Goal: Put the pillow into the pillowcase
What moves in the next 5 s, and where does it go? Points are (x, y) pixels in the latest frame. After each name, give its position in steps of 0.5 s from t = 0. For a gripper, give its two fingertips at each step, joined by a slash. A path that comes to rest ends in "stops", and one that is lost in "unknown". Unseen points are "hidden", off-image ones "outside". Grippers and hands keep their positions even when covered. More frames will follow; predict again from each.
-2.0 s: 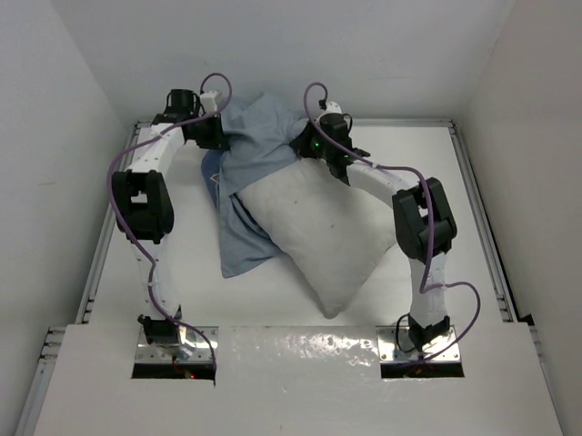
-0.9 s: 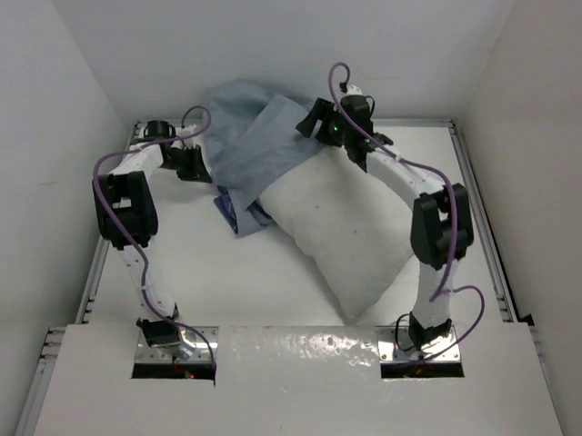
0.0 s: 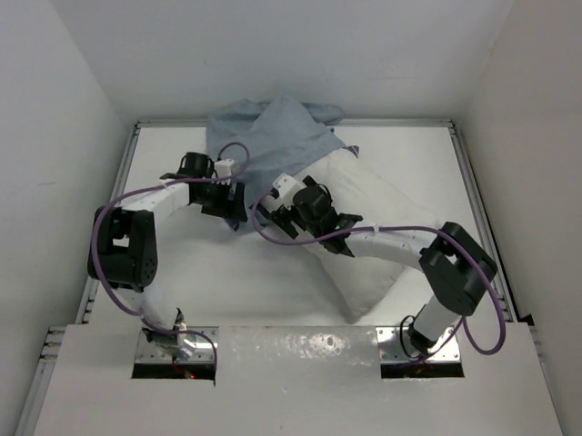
white pillow: (329, 209) (314, 202) (281, 187) (270, 181) (274, 185) (270, 186) (268, 187) (250, 195) (253, 200) (257, 201) (243, 211)
blue pillowcase with fish print: (268, 150) (268, 145) (243, 141) (215, 147) (207, 154) (201, 171) (200, 173) (196, 155) (210, 153) (218, 149) (221, 149)
robot's left gripper: (228, 215)/(247, 219) (249, 221)/(250, 221) (246, 165)/(247, 165) (244, 201)/(245, 202) (236, 151)/(245, 174) (243, 128)/(261, 140) (251, 133)/(252, 134) (270, 142)/(271, 143) (270, 156)/(275, 165) (154, 153)/(169, 156) (152, 205)/(161, 205)
robot's right gripper: (288, 218)/(310, 195) (276, 190)/(277, 189) (251, 134)/(252, 134) (235, 157)/(236, 157) (252, 154)/(264, 152) (292, 132)/(317, 128) (271, 150)/(283, 149) (255, 152)/(255, 152) (275, 143)/(277, 144) (264, 156)/(292, 148) (310, 185)/(311, 184)

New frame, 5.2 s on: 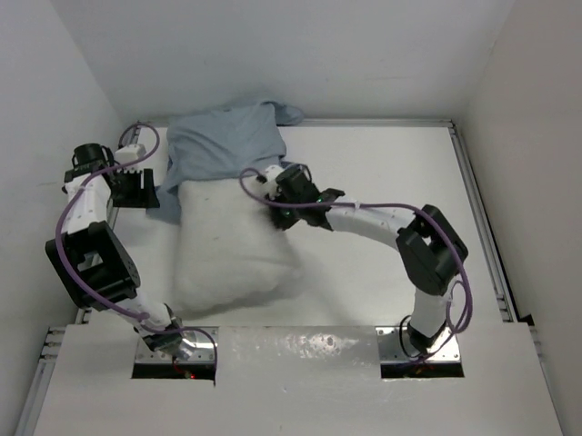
white pillow: (231, 220) (202, 222) (207, 223) (209, 223) (208, 224) (209, 234) (221, 240) (226, 240) (226, 240) (189, 144) (176, 119)
blue pillowcase with fish print: (223, 150) (229, 154) (231, 153) (232, 153) (234, 153) (237, 159) (237, 162) (236, 162) (236, 162) (246, 98) (250, 108)
robot's left gripper: (140, 205)/(158, 205) (130, 211)/(150, 214) (154, 211)/(169, 213) (119, 191)/(142, 196) (145, 191)/(169, 204) (167, 212)/(168, 213) (166, 206)/(166, 207) (171, 228)/(172, 229) (170, 227)/(171, 228) (160, 170)/(161, 171) (133, 92)/(134, 92)
robot's right gripper: (275, 219)/(275, 219) (284, 205)/(295, 200) (260, 218)/(271, 213) (264, 214)/(273, 212) (264, 213)/(264, 213) (260, 214)/(260, 213) (272, 200)/(272, 200) (289, 223)/(309, 208) (288, 218)/(290, 216) (254, 173)/(254, 173) (294, 89)/(294, 89)

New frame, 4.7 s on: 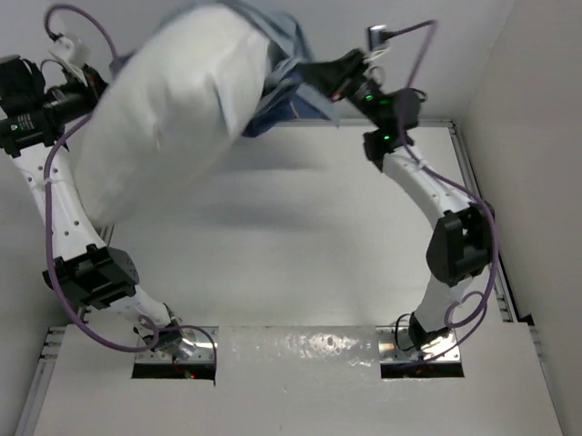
white pillow: (175, 105) (177, 127) (177, 55) (204, 85) (251, 117) (222, 104) (240, 164) (254, 195) (249, 198) (244, 200) (246, 193)
blue pillowcase with fish print: (250, 73) (250, 126) (263, 114) (255, 144) (242, 142) (234, 62) (232, 96) (219, 142) (210, 144) (202, 145) (208, 144)
robot's left gripper: (135, 96)/(137, 97) (140, 102)/(141, 102) (113, 70)/(115, 69) (160, 138)/(162, 137) (179, 158)/(180, 157) (151, 96)/(152, 96) (179, 123)/(180, 123) (172, 167)/(188, 176) (237, 156)/(252, 171) (238, 151)/(240, 152) (256, 147)/(257, 149)
robot's right gripper: (295, 66)/(295, 66) (258, 100)/(258, 101) (299, 29)/(299, 29) (289, 75)/(289, 75) (300, 112)/(301, 113) (284, 53)/(284, 53) (302, 86)/(302, 87) (331, 181)/(340, 184) (289, 187)/(311, 185) (272, 185)/(280, 185) (258, 155)/(259, 155)

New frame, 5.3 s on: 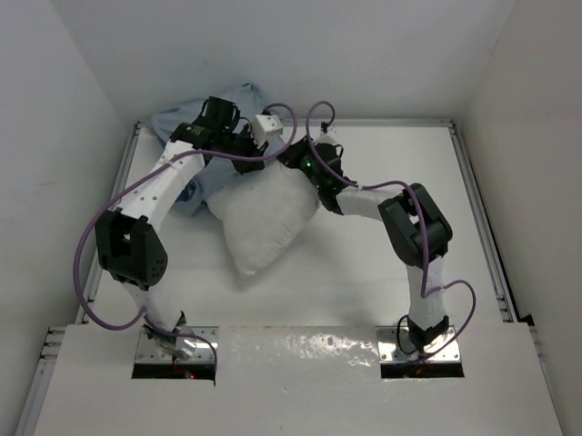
white pillow: (247, 189) (251, 194) (252, 194) (250, 189) (242, 177) (227, 159) (227, 169) (232, 186) (234, 190) (233, 189) (221, 195)
blue pillowcase with fish print: (211, 144) (216, 138) (220, 137) (224, 134) (225, 130) (220, 129) (206, 133) (195, 147) (190, 155) (186, 154) (184, 146)
robot's left gripper: (265, 167)/(266, 168) (251, 164)/(264, 183) (171, 172)/(181, 176) (165, 192)/(190, 199) (193, 194)/(194, 194) (192, 172)/(193, 173) (192, 188)/(193, 189) (178, 170)/(193, 185) (228, 131)/(249, 149) (239, 140)/(255, 153) (252, 145)/(253, 146)
robot's right gripper: (277, 148)/(278, 149) (275, 148)/(299, 157) (262, 148)/(286, 138) (216, 232)/(232, 205) (207, 184)/(207, 184) (199, 130)/(200, 130) (199, 143)/(200, 143) (209, 190)/(226, 179) (266, 163)/(287, 151) (278, 161)/(297, 162) (250, 177)/(251, 177)

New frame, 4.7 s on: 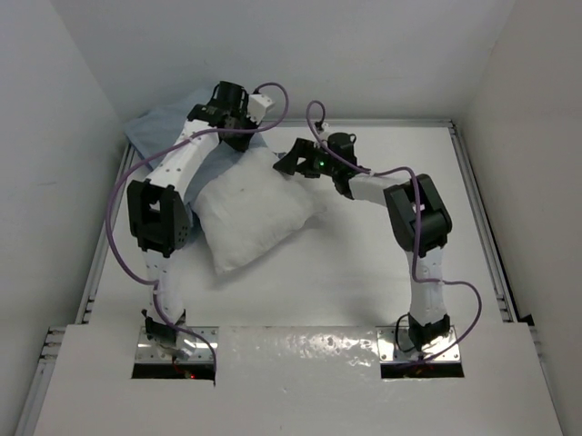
white pillow: (233, 189) (218, 196) (231, 188) (221, 181) (216, 180) (216, 180) (215, 183) (206, 181) (220, 115) (187, 60) (206, 24)
blue pillowcase with fish print: (186, 154) (188, 142) (220, 137) (224, 135) (223, 134) (223, 134) (228, 134) (242, 141) (249, 142) (243, 153) (238, 154)
robot's left gripper: (247, 146)/(248, 147) (252, 141)/(253, 143) (262, 166)/(263, 168) (216, 142)/(233, 163) (129, 165)/(139, 168) (129, 200)/(156, 208) (156, 209)/(159, 210) (167, 223)/(168, 224) (157, 106)/(158, 107) (131, 74)/(132, 73) (76, 0)/(78, 1)
robot's right gripper: (274, 167)/(292, 169) (241, 177)/(241, 177) (258, 153)/(259, 153) (232, 176)/(253, 171) (278, 142)/(295, 132) (267, 173)/(288, 165) (264, 189)/(265, 189) (261, 209)/(262, 209) (331, 43)/(331, 44) (249, 72)/(249, 72) outside

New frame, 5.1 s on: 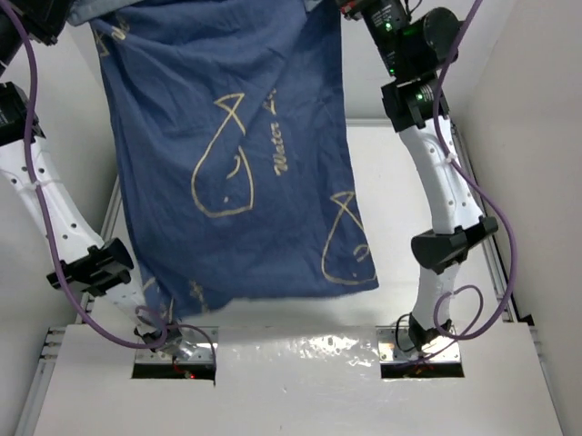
white pillow: (211, 14) (209, 9) (218, 60) (227, 76) (230, 62) (235, 57) (237, 72) (242, 55) (216, 56) (285, 91) (241, 86)
blue pillowcase with fish print: (236, 154) (232, 92) (235, 172) (240, 153) (238, 126) (238, 103) (242, 129) (248, 103) (227, 110) (295, 131) (255, 142)
robot's left gripper: outside outside (109, 49)/(112, 50) (95, 18)/(98, 19) (120, 49)/(122, 49) outside outside outside outside outside (78, 36)/(80, 36)
robot's right gripper: outside outside (317, 51)/(318, 51) (338, 21)/(338, 21) (364, 46)/(365, 46) (379, 13)/(379, 13) (381, 15)/(381, 15) outside outside outside (328, 2)/(329, 2)

